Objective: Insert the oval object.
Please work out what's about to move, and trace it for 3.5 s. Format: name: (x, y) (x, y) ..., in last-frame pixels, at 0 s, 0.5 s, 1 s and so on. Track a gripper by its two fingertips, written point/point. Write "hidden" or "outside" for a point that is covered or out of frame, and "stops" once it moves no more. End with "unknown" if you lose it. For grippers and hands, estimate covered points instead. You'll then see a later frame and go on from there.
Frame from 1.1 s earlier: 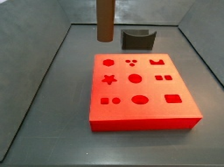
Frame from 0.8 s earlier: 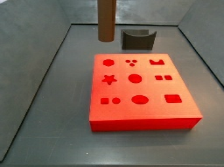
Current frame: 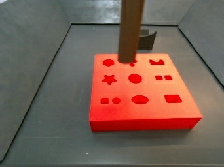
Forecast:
brown oval peg: (130, 30) (148, 37) (166, 40) (173, 43) (166, 50) (157, 61) (152, 65) (149, 67)
gripper: outside outside (186, 8)/(158, 9) (200, 12)/(171, 12) (182, 32)/(157, 32) (170, 46)/(146, 45) (168, 47)/(144, 46) (163, 50)/(139, 49)

